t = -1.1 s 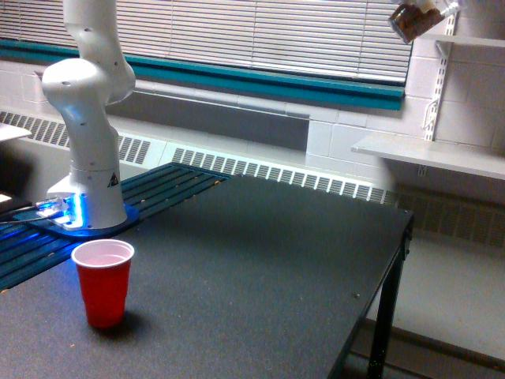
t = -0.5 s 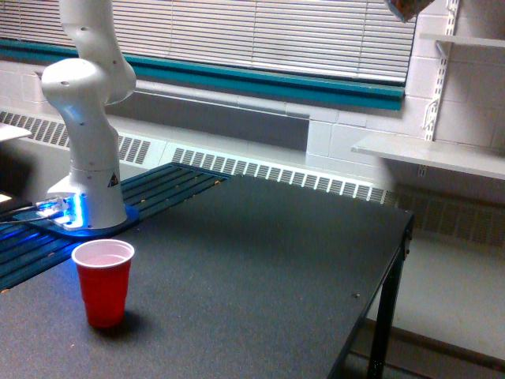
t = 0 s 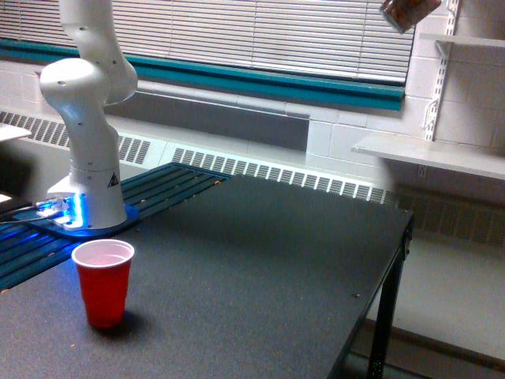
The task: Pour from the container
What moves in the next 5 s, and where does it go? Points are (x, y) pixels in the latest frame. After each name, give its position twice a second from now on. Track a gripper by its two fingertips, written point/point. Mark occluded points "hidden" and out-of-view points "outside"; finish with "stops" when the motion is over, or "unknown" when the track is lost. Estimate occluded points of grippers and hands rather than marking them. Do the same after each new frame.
clear plastic container: (414, 4) (374, 9) (274, 34) (181, 62) (118, 98) (67, 128) (36, 148) (24, 166) (28, 178) (36, 187) (38, 193)
brown almonds: (409, 11) (366, 19) (258, 51) (159, 84) (96, 119) (48, 146) (20, 161) (10, 173) (12, 185) (19, 195) (21, 199)
gripper: (423, 0)/(423, 1) (388, 11)/(389, 13) (299, 31)/(301, 33) (177, 81)/(180, 83) (90, 125)/(95, 127) (67, 144)/(71, 145) (28, 162)/(33, 163) (12, 181)/(16, 182) (19, 189)/(22, 189) (33, 197)/(36, 198) (35, 201)/(38, 202)

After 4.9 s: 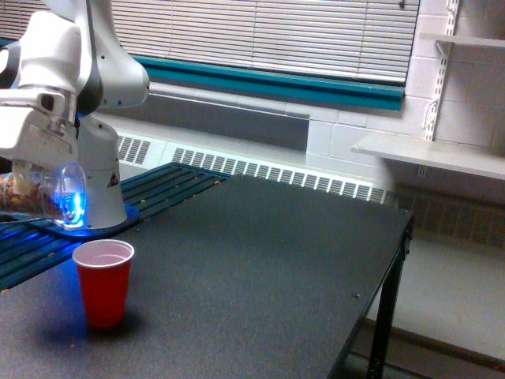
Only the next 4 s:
clear plastic container: (37, 192) (41, 197) (45, 201) (47, 202) (49, 202) (51, 204) (55, 205) stops
brown almonds: (21, 198) (27, 204) (32, 209) (36, 210) (39, 211) (42, 212) (49, 215) (69, 225) (82, 232)
gripper: (35, 200)/(38, 201) (41, 206)/(43, 207) (42, 207)/(44, 208) (39, 206)/(41, 207) (44, 208)/(46, 209) (49, 208)/(51, 209) (55, 210)/(57, 210) stops

